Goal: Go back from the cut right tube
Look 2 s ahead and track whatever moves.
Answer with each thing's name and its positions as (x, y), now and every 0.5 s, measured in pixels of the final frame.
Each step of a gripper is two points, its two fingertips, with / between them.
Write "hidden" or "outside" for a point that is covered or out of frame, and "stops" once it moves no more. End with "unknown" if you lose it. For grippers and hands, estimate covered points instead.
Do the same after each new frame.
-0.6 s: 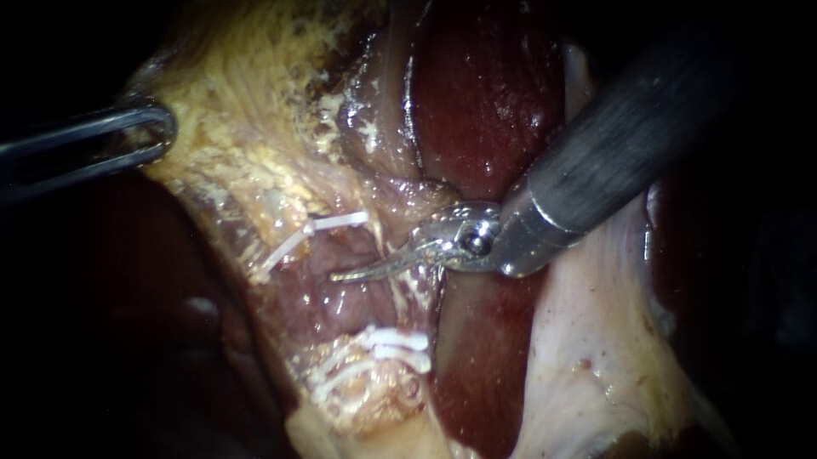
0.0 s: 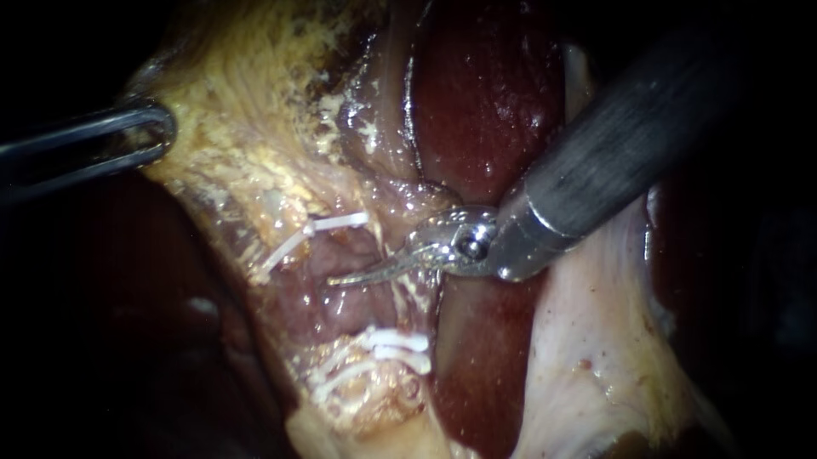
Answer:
left gripper: (175, 125)/(171, 135) (175, 125)/(171, 136) (176, 127)/(172, 137) (183, 130)/(179, 140) (192, 133)/(186, 144)
right gripper: (325, 279)/(328, 284) (331, 271)/(344, 316) (381, 276)/(401, 331) (459, 247)/(481, 317) (484, 217)/(503, 291)

